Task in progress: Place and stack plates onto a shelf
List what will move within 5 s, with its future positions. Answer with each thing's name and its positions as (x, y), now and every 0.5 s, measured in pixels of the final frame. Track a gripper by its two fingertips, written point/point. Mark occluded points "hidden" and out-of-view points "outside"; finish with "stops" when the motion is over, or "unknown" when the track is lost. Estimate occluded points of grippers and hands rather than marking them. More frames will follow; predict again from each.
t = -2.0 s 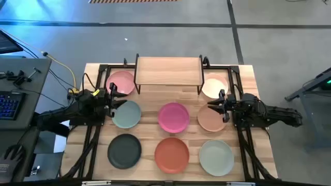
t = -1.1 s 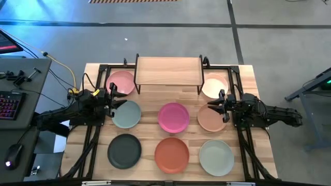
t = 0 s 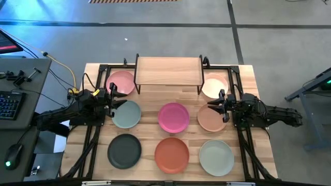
robot's left gripper: (128, 96)/(127, 101) (128, 96)/(127, 101) (128, 96)/(127, 101) (128, 94)/(127, 98) (127, 89)/(127, 92) (121, 83)/(120, 86) (112, 69)/(112, 72) (117, 59)/(119, 62) (120, 60)/(123, 63) stops
robot's right gripper: (208, 106)/(208, 104) (208, 107)/(208, 104) (208, 106)/(208, 103) (208, 101)/(208, 99) (213, 89)/(213, 88) (222, 81)/(223, 78) (245, 62)/(248, 59) (235, 65)/(238, 62) (224, 79)/(227, 76) (218, 86)/(220, 83) (215, 95)/(216, 92)

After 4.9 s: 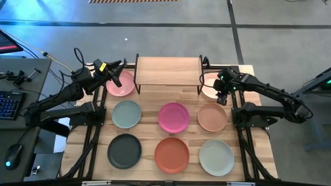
cream plate: (215, 86) (215, 86) (215, 86) (215, 86) (215, 85) (217, 85) (219, 85) (219, 83) (221, 78) (217, 59) (206, 47)
robot's right gripper: (215, 95)/(216, 91) (213, 97)/(214, 94) (213, 100)/(214, 97) (213, 100)/(213, 97) (214, 99)/(214, 97) (214, 97)/(214, 97) (216, 97)/(216, 97) (216, 93)/(216, 93) (218, 87)/(218, 87) (217, 72)/(217, 72) (207, 60)/(207, 60)

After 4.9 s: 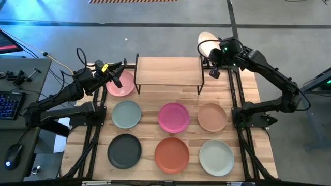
cream plate: (210, 46) (192, 51) (180, 64) (182, 69) (184, 69) stops
robot's right gripper: (209, 60)/(209, 60) (197, 67)/(197, 67) (190, 77)/(190, 77) (191, 80)/(191, 80) (193, 80)/(193, 80) (194, 81)/(194, 81) (193, 82)/(193, 82) stops

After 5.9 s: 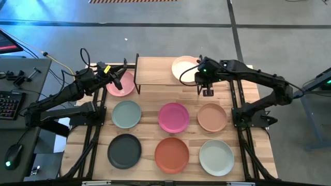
robot's right gripper: (199, 83)/(199, 79) (204, 100)/(205, 97) (204, 115)/(205, 112) (203, 126)/(205, 123) (202, 128)/(203, 125) (201, 127)/(202, 124) (201, 128)/(203, 125) (202, 128)/(202, 127) (202, 130)/(202, 130) (203, 128)/(203, 128) (202, 126)/(202, 126)

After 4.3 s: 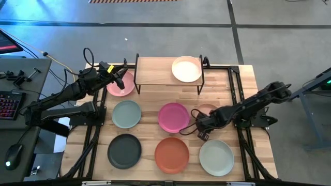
peach plate: (210, 116) (210, 116) (206, 113) (198, 105) (192, 90) (190, 77) (188, 65) (186, 64) stops
robot's right gripper: (203, 129)/(203, 129) (202, 127)/(202, 127) (201, 124)/(201, 124) (198, 118)/(198, 118) (195, 97)/(195, 97) (196, 78)/(196, 78) (193, 75)/(193, 75) (192, 77)/(192, 77) (192, 77)/(192, 77) (192, 77)/(192, 77) (194, 75)/(193, 73)

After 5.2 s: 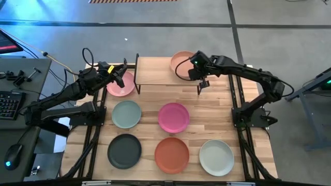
robot's left gripper: (124, 65)/(127, 67) (125, 66)/(128, 68) (133, 79)/(134, 81) (133, 99)/(131, 101) (129, 116)/(129, 118) (123, 124)/(123, 128) (120, 128)/(121, 131) (120, 127)/(121, 131) (122, 126)/(123, 130) (123, 126)/(123, 129) (124, 127)/(124, 127)
robot's right gripper: (194, 74)/(194, 72) (196, 69)/(196, 67) (196, 71)/(196, 68) (193, 77)/(193, 75) (189, 91)/(189, 89) (188, 96)/(189, 94) (187, 97)/(188, 95) (185, 99)/(186, 96) (185, 99)/(186, 97) stops

